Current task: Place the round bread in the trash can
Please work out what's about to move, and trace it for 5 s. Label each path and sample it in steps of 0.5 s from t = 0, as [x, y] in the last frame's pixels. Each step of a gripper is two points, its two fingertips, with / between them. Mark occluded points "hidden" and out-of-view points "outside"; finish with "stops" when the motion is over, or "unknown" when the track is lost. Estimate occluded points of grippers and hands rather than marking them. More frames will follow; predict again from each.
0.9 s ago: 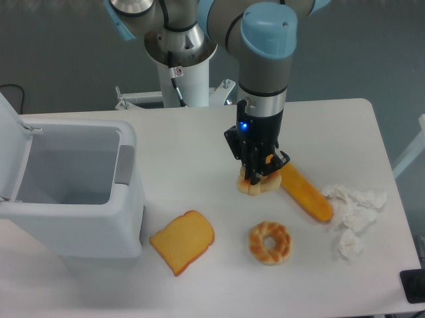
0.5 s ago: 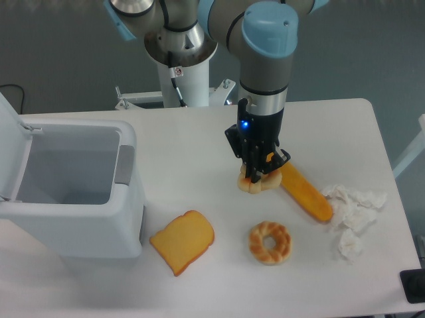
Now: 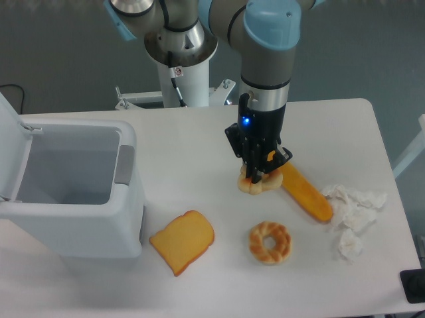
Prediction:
round knotted bread roll: [260, 180] [246, 182] [212, 174] [159, 166] [109, 157] [71, 154] [60, 158] hidden [106, 209] stops
gripper: [255, 179]/[252, 177] [244, 183]/[240, 181] [212, 173]/[207, 171] [158, 167]/[153, 165] [106, 153]/[100, 151] [58, 151]/[53, 148] [57, 157]/[50, 153] [73, 164]/[39, 144] [79, 166]/[44, 145] [147, 170]/[97, 150] [203, 158]/[153, 142]

